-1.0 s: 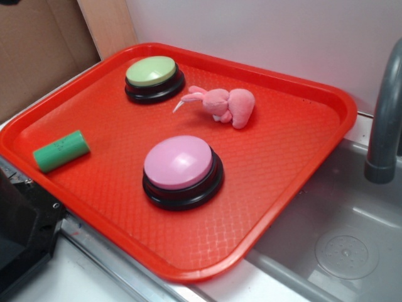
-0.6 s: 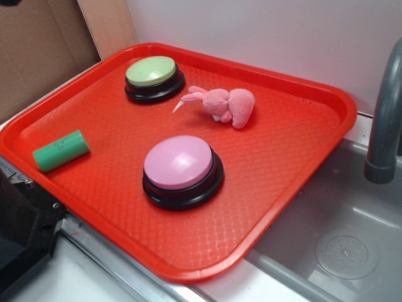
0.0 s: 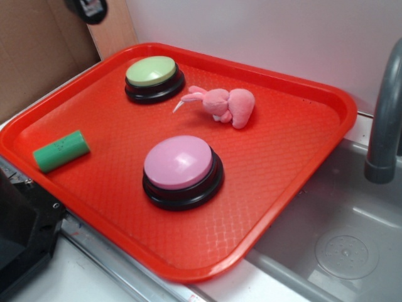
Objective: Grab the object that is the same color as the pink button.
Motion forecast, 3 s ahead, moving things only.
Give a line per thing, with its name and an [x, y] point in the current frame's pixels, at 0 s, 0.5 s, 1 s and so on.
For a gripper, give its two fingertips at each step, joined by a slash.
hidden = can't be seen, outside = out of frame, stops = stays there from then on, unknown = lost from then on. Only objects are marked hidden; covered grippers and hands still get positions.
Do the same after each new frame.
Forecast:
pink plush bunny: [225, 106] [225, 106] [225, 106] [228, 106] [196, 71] [155, 28] [131, 3]
robot's right gripper: [77, 8]/[104, 28] [172, 34]/[185, 61] [226, 84]/[231, 109] [243, 110]/[245, 138] [233, 114]/[236, 133] [181, 53]/[192, 64] [112, 9]/[128, 15]

